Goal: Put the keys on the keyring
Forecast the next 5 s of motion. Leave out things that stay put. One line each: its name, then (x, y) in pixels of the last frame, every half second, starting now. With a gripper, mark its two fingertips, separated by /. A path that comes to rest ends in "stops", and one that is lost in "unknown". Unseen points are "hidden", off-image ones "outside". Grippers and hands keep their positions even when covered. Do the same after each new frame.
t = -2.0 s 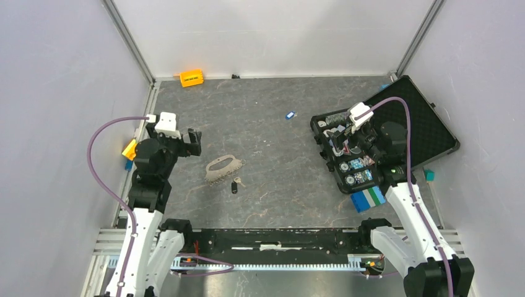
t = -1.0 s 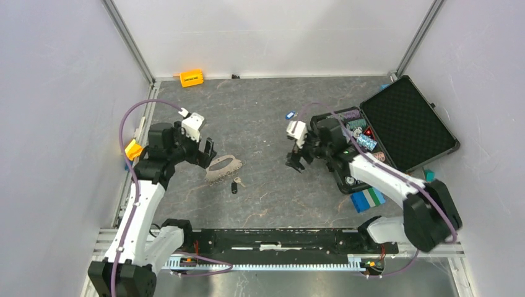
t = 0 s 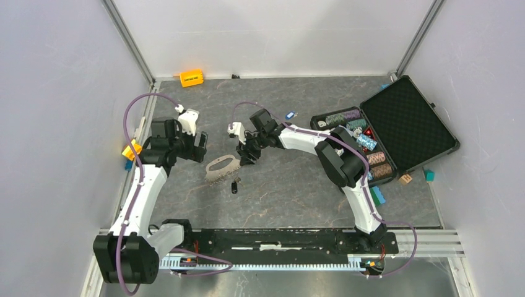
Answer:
large metal keyring plate: (222, 168) (222, 168) (224, 169) (233, 161) (248, 149) (254, 150) (260, 151) (254, 155) (257, 151) (256, 160) (252, 165)
key with black tag: (235, 185) (235, 185) (235, 185) (242, 177) (252, 161) (260, 161) (267, 162) (256, 168) (263, 161) (262, 172) (253, 178)
robot's left gripper: (185, 144)/(205, 150) (185, 144)/(205, 150) (186, 144)/(206, 151) (203, 143)/(219, 151) (242, 137)/(244, 143) (254, 142)/(254, 147) (255, 146)/(256, 148) (256, 144)/(256, 144) (252, 145)/(252, 145) (252, 154)/(252, 154) (252, 156)/(252, 156)
robot's right gripper: (241, 164)/(242, 155) (242, 165)/(242, 160) (242, 162)/(242, 162) (243, 148)/(243, 148) (247, 138)/(247, 138) (253, 141)/(253, 141) (254, 142)/(254, 142) (254, 141)/(254, 141) (262, 146)/(261, 135) (258, 152)/(257, 146) (256, 159)/(254, 154)

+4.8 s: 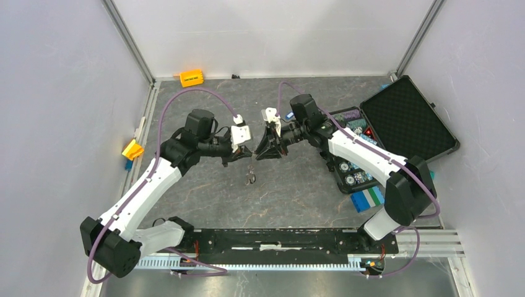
large metal keyring plate: (251, 165) (254, 165) (256, 165) (261, 167) (259, 166) (258, 165) (252, 167) (246, 165) stops
key with black tag: (252, 179) (257, 175) (262, 175) (267, 179) (264, 177) (261, 176) (257, 182) (254, 181) (249, 176) (244, 170) (249, 173)
robot's left gripper: (252, 155)/(252, 155) (253, 158)/(253, 158) (253, 157)/(253, 158) (253, 151)/(254, 159) (256, 153)/(256, 158) (257, 156)/(257, 156) (248, 160)/(248, 160) (242, 156)/(242, 156) stops
robot's right gripper: (256, 158)/(255, 154) (255, 157)/(254, 156) (254, 156)/(254, 156) (259, 156)/(259, 156) (258, 153)/(258, 153) (258, 153)/(258, 153) (263, 161)/(262, 151) (268, 135)/(273, 123) (282, 117)/(289, 111) (294, 111)/(300, 108) (294, 112)/(299, 109)

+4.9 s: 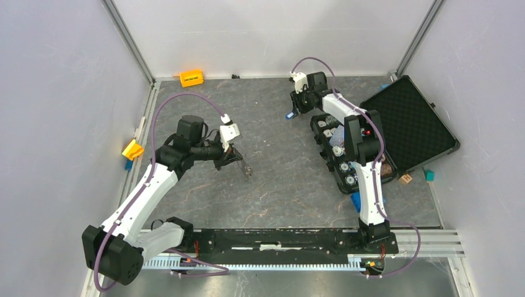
key with blue tag: (290, 115) (291, 116) (291, 117) (291, 118) (292, 119) (292, 120) (293, 129) (289, 161) (288, 175) stops
robot's right gripper: (294, 112)/(299, 109) (294, 112)/(297, 111) (295, 113)/(297, 112) (296, 117)/(299, 115) (296, 118)/(299, 116) (298, 116)/(298, 116) (294, 128)/(294, 128) (286, 170)/(286, 170) (288, 178)/(289, 176) (289, 179)/(290, 172) (291, 183)/(293, 175)

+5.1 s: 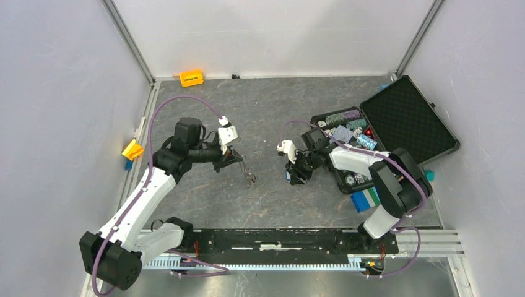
robot's right gripper: (291, 183)/(293, 176) (289, 182)/(290, 178) (290, 180)/(290, 180) (288, 181)/(289, 176) (285, 183)/(286, 177) (286, 184)/(287, 177) (287, 185)/(289, 177) (287, 186)/(288, 179) (285, 183)/(286, 179) stops

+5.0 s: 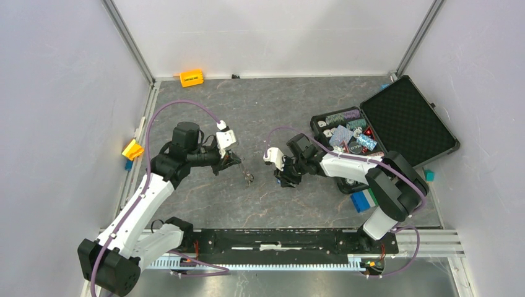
large metal keyring plate: (244, 169) (244, 169) (244, 169) (244, 169) (245, 169) (252, 167) (257, 181) (263, 188) (261, 195) stops
key with black tag: (249, 179) (249, 179) (249, 180) (250, 180) (251, 180) (258, 179) (261, 193) (266, 201) (263, 207) stops
key with blue tag: (279, 180) (278, 179) (277, 179) (275, 177) (274, 175) (271, 169) (273, 167) (272, 174) (266, 186) (266, 190) (265, 191)
robot's left gripper: (241, 161)/(241, 161) (241, 161)/(241, 161) (241, 162)/(241, 162) (241, 162)/(241, 162) (242, 162)/(242, 162) (250, 161)/(250, 161) (255, 173)/(255, 173) (261, 184)/(261, 184) (261, 190)/(261, 190) stops
robot's right gripper: (281, 185)/(283, 179) (281, 187)/(282, 179) (279, 183)/(280, 181) (280, 181)/(280, 181) (278, 176)/(278, 176) (273, 164)/(273, 164) (275, 164)/(275, 164) (272, 169)/(272, 169) (268, 183)/(268, 183) (266, 187)/(266, 187) (265, 190)/(265, 190)

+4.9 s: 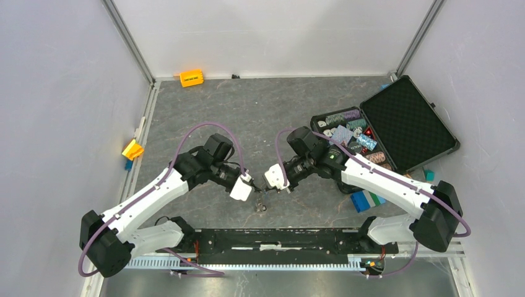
large metal keyring plate: (259, 198) (261, 198) (261, 199) (260, 199) (259, 199) (258, 198) (258, 197) (258, 195) (260, 187) (259, 189) (258, 191)
robot's left gripper: (260, 192)/(260, 192) (260, 192)/(260, 192) (260, 192)/(260, 192) (260, 191)/(260, 191) (260, 192)/(260, 192) (260, 191)/(260, 191) (259, 191)/(259, 191) (259, 189)/(259, 189) (261, 180)/(261, 180) (258, 184)/(258, 184) (257, 186)/(257, 186)

